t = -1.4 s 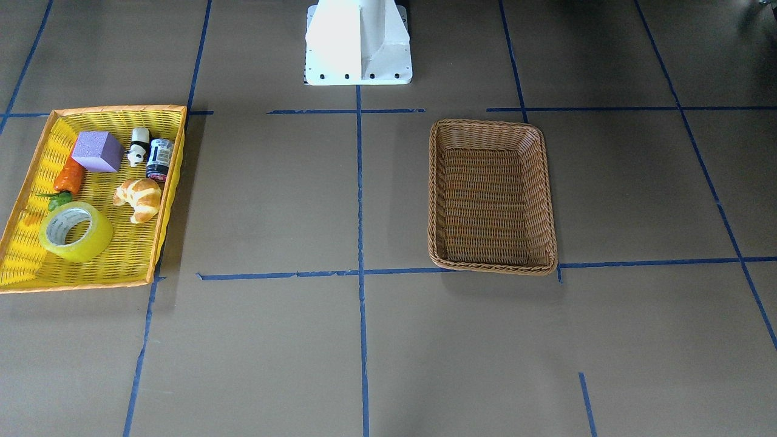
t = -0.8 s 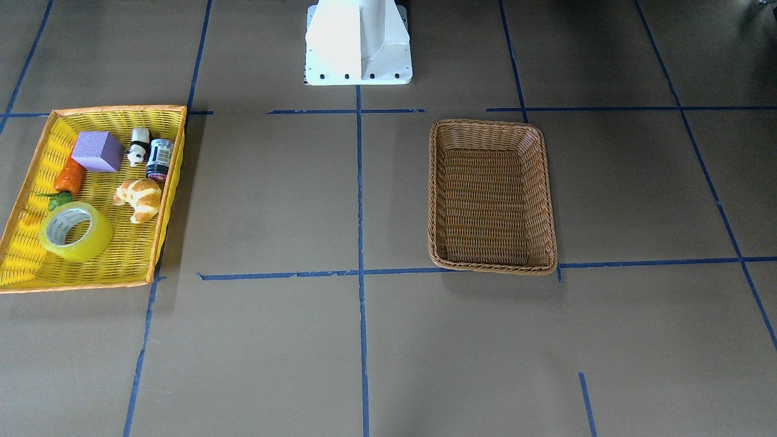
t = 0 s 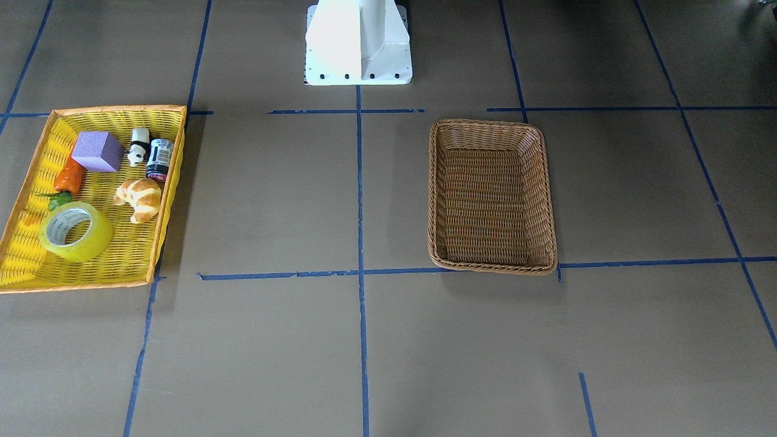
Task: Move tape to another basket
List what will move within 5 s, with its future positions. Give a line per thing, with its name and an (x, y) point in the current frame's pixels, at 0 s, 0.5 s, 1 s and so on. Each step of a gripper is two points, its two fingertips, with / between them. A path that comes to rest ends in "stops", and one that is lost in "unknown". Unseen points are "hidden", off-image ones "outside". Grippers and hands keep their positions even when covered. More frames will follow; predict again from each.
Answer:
yellow tape roll: (76, 231) (76, 231) (76, 231) (76, 231) (76, 231) (77, 231) (80, 230) (84, 229) (139, 201) (196, 171) (232, 127)
robot's left gripper: outside outside outside outside outside outside outside outside outside/(772, 141) (670, 166)/(636, 158) (557, 153)/(520, 136)
robot's right gripper: outside outside (8, 198)/outside (50, 214)/(1, 225) (64, 222)/(20, 233) (65, 227)/(27, 236) (64, 229)/(42, 234) (62, 232)/(52, 235) (100, 231)/(90, 233) (169, 183)/(161, 186) (236, 129)/(230, 133)

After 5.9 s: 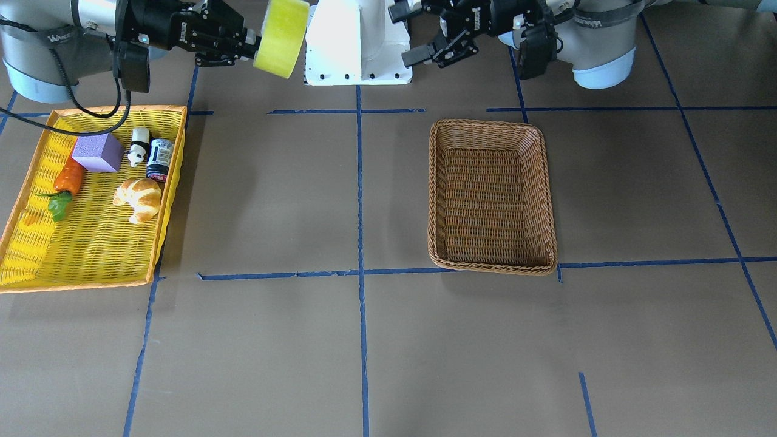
yellow tape roll: (282, 36) (300, 19) (314, 6) (321, 4) (326, 2) (329, 1) (334, 1) (356, 28) (393, 78) (430, 129) (460, 164)
robot's left gripper: (401, 62)/(388, 19) (374, 17)/outside outside outside outside outside outside outside (368, 9)/(368, 9) (403, 116)/(403, 116) (452, 168)/(452, 168)
robot's right gripper: (275, 50)/(272, 57) (302, 14)/(301, 22) (317, 4)/(316, 12) outside/(322, 8) outside/(327, 5) outside/(329, 4) outside/(328, 13) outside/(315, 23) (264, 24)/(261, 59) (200, 100)/(187, 122) (152, 145)/(130, 159)

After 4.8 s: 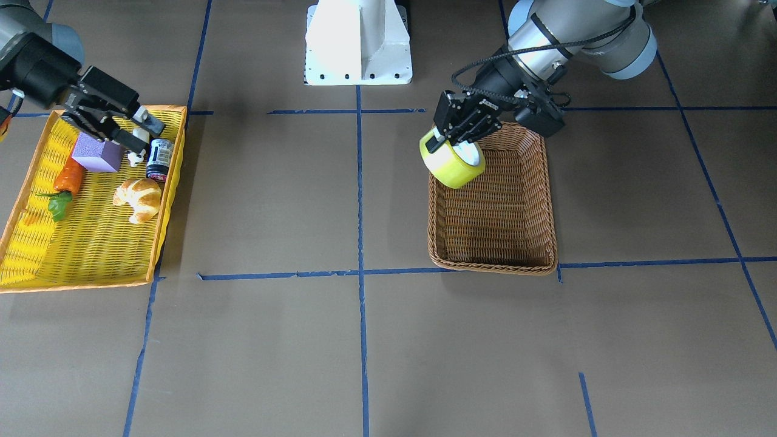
yellow tape roll: (452, 158) (472, 173) (486, 184) (487, 188) stops
robot's left gripper: (431, 152)/(430, 152) (464, 178)/(464, 178) (465, 190)/(465, 190) (470, 198)/(469, 198) (470, 197)/(468, 198) (490, 192)/(461, 195) (600, 180)/(547, 178) outside/(739, 170) outside outside outside
robot's right gripper: (166, 132)/(147, 148) (146, 154)/(123, 165) (145, 156)/(121, 167) (146, 156)/(122, 166) (148, 155)/(124, 166) (137, 163)/(113, 172) (71, 181)/(32, 190) outside outside outside outside

